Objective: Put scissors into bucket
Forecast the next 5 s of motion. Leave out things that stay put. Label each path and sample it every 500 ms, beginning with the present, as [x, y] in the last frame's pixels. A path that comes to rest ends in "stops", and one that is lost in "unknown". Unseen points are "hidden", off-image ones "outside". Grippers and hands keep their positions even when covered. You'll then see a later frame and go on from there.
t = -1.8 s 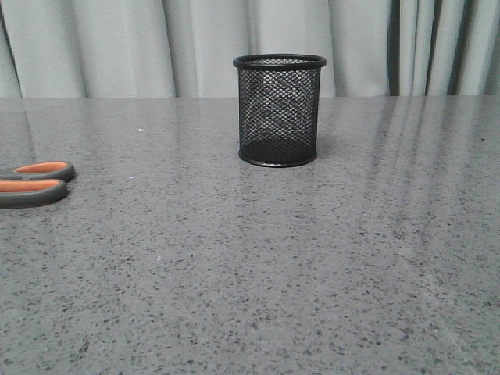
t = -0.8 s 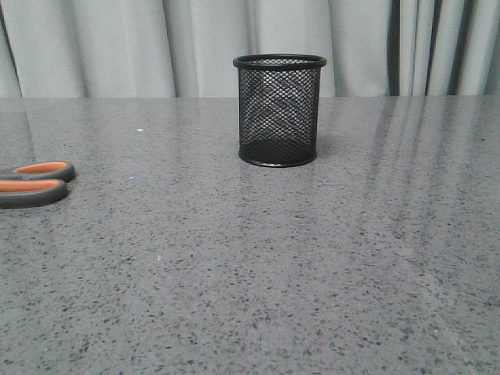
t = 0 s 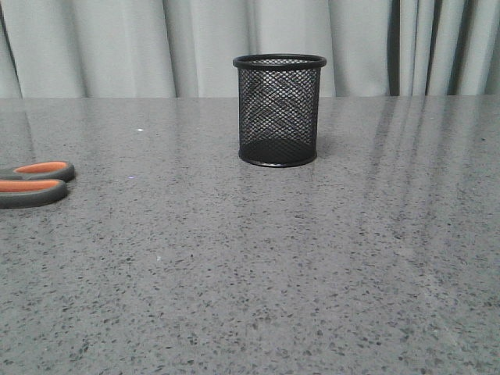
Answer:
grey and orange scissors: [30, 184] [30, 184] [30, 184] [30, 184] [30, 184] [30, 184] [30, 184] [30, 184] [32, 182] [36, 123] [39, 64]

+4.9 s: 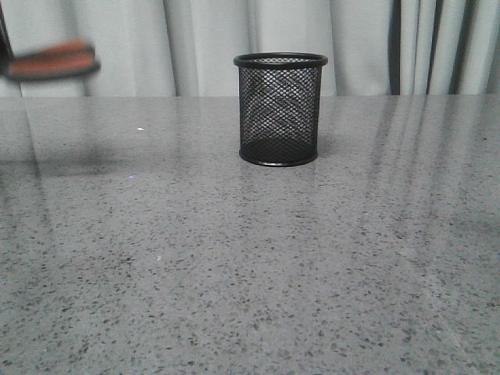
grey and orange scissors: [39, 64] hidden hidden hidden hidden hidden [254, 6] [318, 23] [322, 45] [318, 50] [314, 54]

